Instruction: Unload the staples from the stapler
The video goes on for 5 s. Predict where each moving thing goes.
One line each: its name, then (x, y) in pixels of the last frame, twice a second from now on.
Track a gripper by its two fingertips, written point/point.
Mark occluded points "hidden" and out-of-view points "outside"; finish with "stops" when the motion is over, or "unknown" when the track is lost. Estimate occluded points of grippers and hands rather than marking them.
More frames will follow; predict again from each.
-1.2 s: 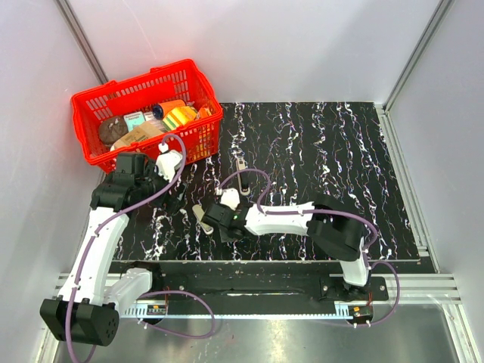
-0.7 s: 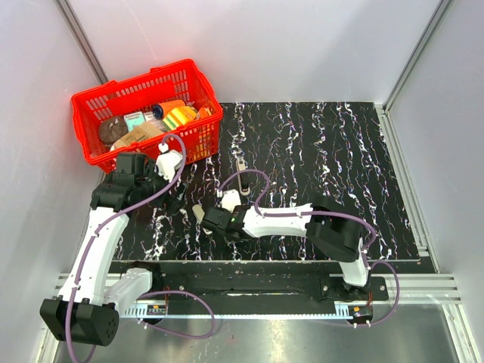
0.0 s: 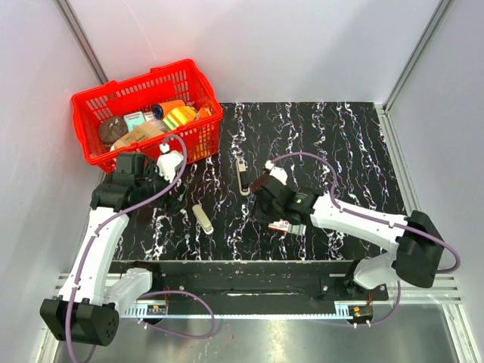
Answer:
left gripper: (170, 215)/(185, 199) (178, 219)/(193, 204) (183, 223)/(198, 209) (184, 224)/(199, 209) (184, 224)/(199, 209) (183, 224)/(198, 209) (182, 225)/(197, 208) (182, 225)/(197, 208) (182, 225)/(197, 208) (181, 225)/(197, 208) (191, 224)/(207, 208)
right gripper: (253, 218)/(256, 221) (242, 217)/(245, 220) (242, 218)/(244, 221) (269, 224)/(271, 228) (295, 230)/(299, 235) (294, 228)/(297, 232) (293, 227)/(297, 231) (293, 226)/(297, 230) (292, 225)/(296, 230) (292, 223)/(297, 227) (301, 220)/(306, 224)

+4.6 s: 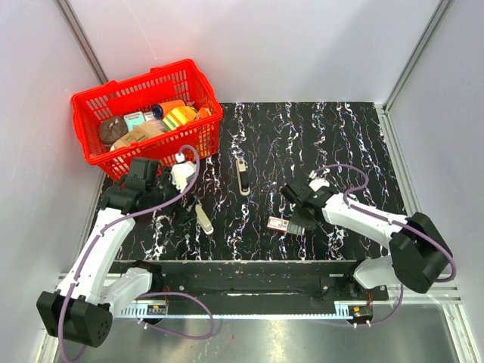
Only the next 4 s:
small red and white staple box: (286, 225) (286, 225) (286, 225) (286, 225) (279, 225) (277, 223) (275, 222) (270, 222) (265, 222)
left gripper: (181, 225)/(197, 208) (195, 223)/(211, 208) (225, 224)/(241, 211) (239, 225)/(258, 215) (252, 225)/(267, 215) (254, 225)/(270, 216) (254, 225)/(270, 216) (243, 219)/(260, 208) (232, 213)/(249, 199)
right gripper: (293, 222)/(297, 225) (305, 220)/(309, 224) (312, 226)/(316, 231) (304, 226)/(306, 231) (299, 224)/(301, 229) (293, 219)/(295, 225) (288, 218)/(291, 223) (285, 218)/(287, 223) (281, 218)/(284, 223)

